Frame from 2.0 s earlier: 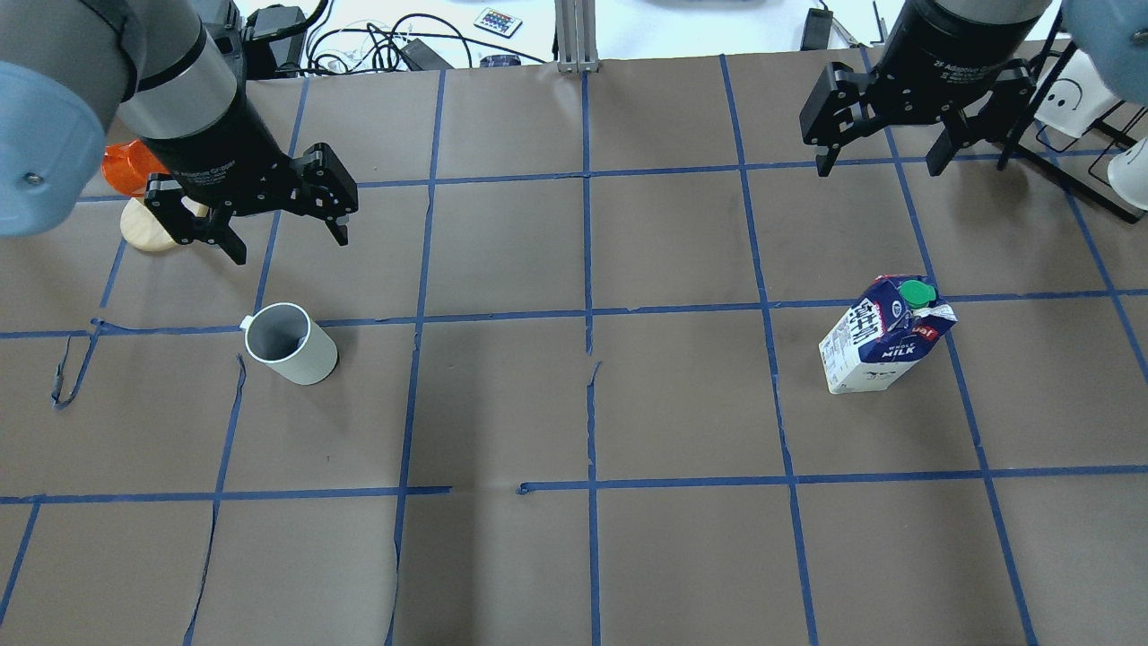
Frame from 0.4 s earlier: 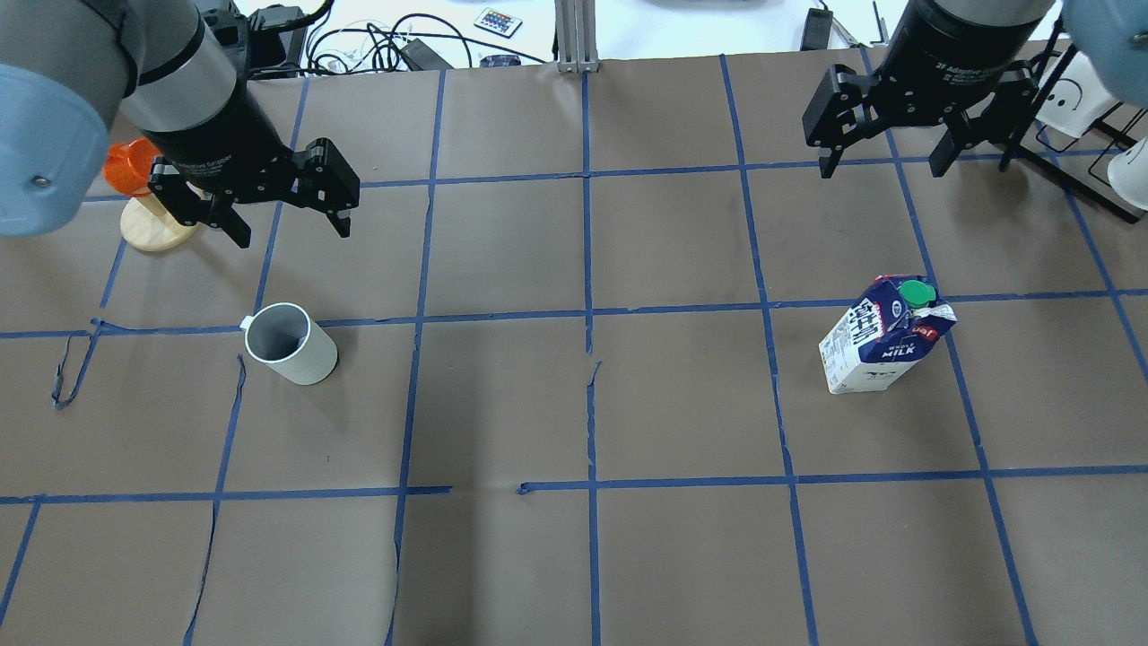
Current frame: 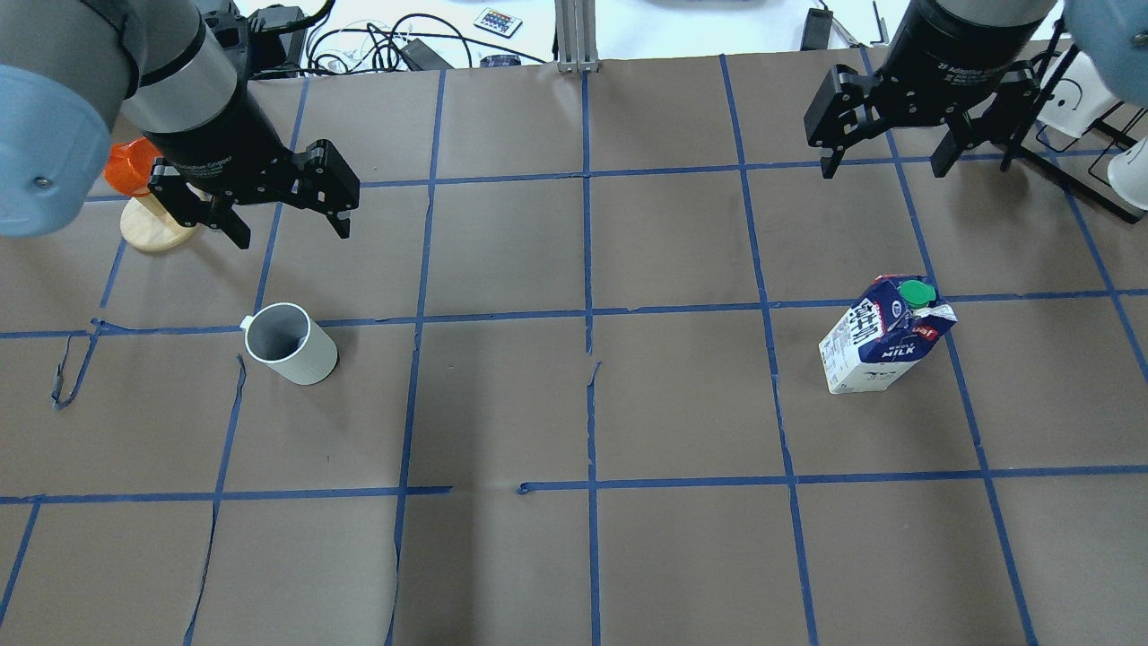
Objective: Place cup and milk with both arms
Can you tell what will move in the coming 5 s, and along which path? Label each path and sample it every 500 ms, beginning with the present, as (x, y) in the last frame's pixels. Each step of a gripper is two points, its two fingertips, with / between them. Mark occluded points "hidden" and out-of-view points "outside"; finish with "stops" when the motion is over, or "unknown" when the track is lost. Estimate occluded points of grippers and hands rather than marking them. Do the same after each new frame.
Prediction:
robot's left gripper: (252, 242)/(343, 231) (253, 245)/(344, 234) (254, 247)/(344, 236) (250, 248)/(341, 238) (248, 258)/(338, 248) (207, 267)/(295, 249) (170, 313)/(249, 287) (198, 329)/(267, 299) (215, 340)/(279, 306) stops
robot's right gripper: (828, 171)/(930, 171) (829, 172)/(930, 172) (831, 178)/(933, 177) (844, 175)/(946, 175) (875, 187)/(975, 189) (891, 214)/(987, 216) (872, 256)/(960, 258) (868, 282)/(952, 276) (876, 301)/(957, 296) (880, 311)/(959, 310) (876, 305)/(948, 305)

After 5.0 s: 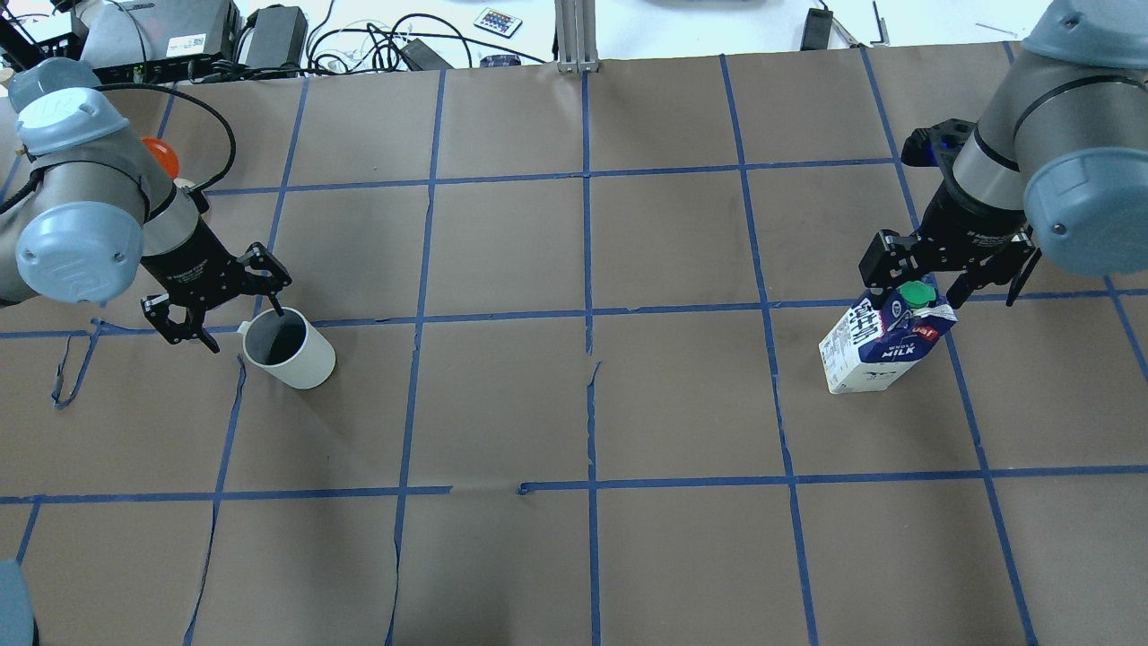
white mug: (289, 348) (290, 348) (296, 345) (307, 328) (326, 292) (410, 255) (526, 272) (590, 321) (588, 335) stops
blue and white milk carton: (884, 336) (885, 335) (887, 334) (889, 321) (891, 290) (868, 238) (841, 220) (848, 224) (833, 226) (773, 235) (709, 251)
robot's left gripper: (220, 347)/(280, 314) (221, 351)/(279, 320) (241, 362)/(278, 342) (260, 351)/(263, 349) (274, 306)/(277, 305) (386, 262)/(388, 260) (518, 286)/(520, 284) (574, 337)/(575, 335) (576, 352)/(593, 315) (471, 296)/(523, 242) (342, 242)/(421, 206)
robot's right gripper: (876, 304)/(948, 303) (877, 297)/(945, 296) (889, 301)/(925, 301) (894, 291)/(927, 291) (897, 261)/(931, 261) (875, 186)/(909, 185) (841, 174)/(874, 173) (849, 179)/(883, 177) (841, 180)/(875, 179) (768, 190)/(802, 189) (702, 208)/(735, 210)

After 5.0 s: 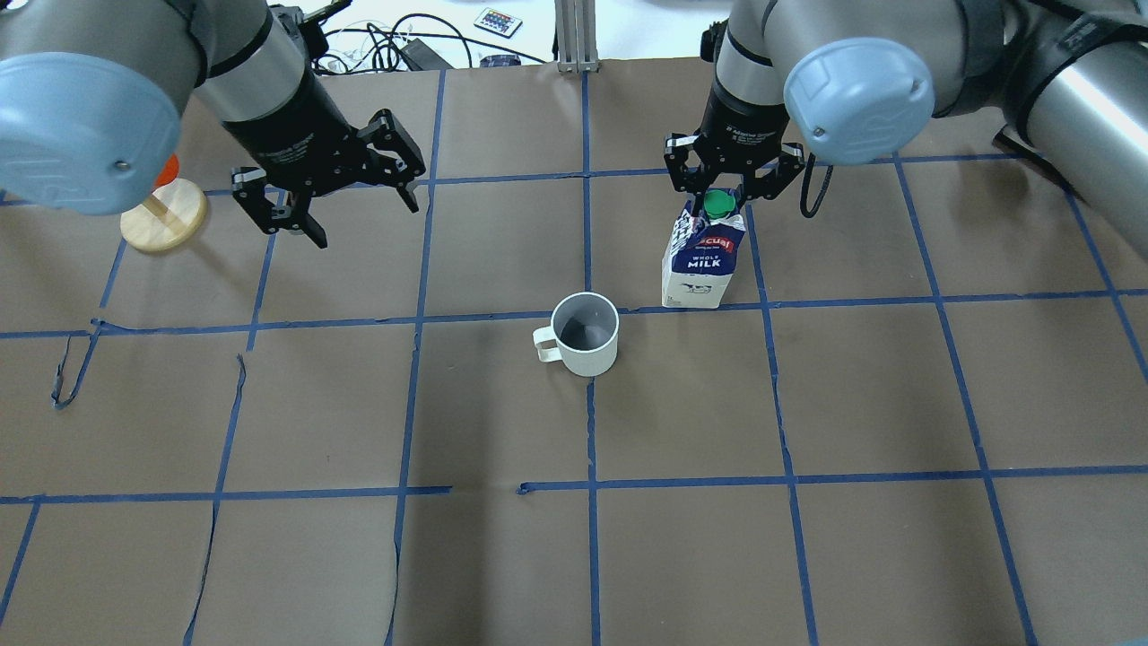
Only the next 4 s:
blue and white milk carton: (703, 253) (671, 276) (657, 292) stops
robot's left gripper: (333, 241)/(414, 207) (270, 238)/(362, 225) (262, 235)/(352, 234) stops
robot's right gripper: (699, 210)/(731, 213) (662, 241)/(693, 245) (646, 263)/(677, 266) (642, 266)/(676, 269) (626, 232)/(703, 238) (683, 197)/(765, 201) (806, 172)/(898, 182) (812, 183)/(909, 192) (774, 195)/(871, 201)

